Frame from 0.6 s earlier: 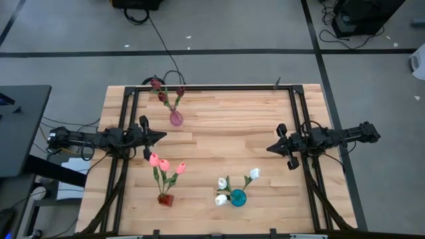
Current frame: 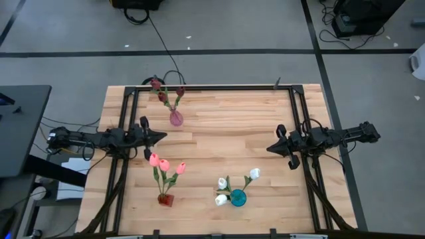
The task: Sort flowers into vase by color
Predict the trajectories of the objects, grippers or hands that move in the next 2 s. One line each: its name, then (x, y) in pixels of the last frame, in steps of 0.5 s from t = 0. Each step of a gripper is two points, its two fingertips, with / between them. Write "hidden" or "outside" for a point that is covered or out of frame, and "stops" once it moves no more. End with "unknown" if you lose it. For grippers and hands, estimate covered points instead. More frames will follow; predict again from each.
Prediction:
robot's left gripper: (167, 135)/(167, 135) (168, 150)/(168, 151) stops

